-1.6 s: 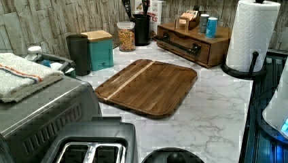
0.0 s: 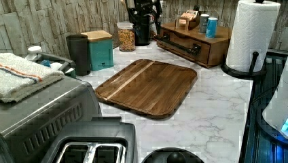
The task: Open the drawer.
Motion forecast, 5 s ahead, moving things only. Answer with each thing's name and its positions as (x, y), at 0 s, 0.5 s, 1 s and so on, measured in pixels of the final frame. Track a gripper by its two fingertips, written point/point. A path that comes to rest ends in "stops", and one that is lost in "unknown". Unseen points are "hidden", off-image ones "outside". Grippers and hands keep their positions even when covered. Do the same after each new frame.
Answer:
black robot gripper: (139, 34)/(158, 33) (153, 37)/(170, 32) (162, 33)/(178, 28) (162, 34)/(178, 28) (159, 37)/(175, 31) (160, 44)/(175, 36) (161, 51)/(176, 43) (162, 56)/(176, 47) (162, 56)/(176, 47) (158, 57)/(172, 48) (152, 58)/(167, 49)

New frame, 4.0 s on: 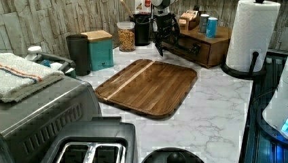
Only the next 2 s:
wooden drawer with black handle: (184, 45) (183, 46) (180, 48) (177, 49) (173, 51)
black robot gripper: (162, 56)/(176, 47) (158, 57)/(172, 48) (152, 58)/(167, 49) (141, 61)/(157, 52) (131, 64)/(148, 54)

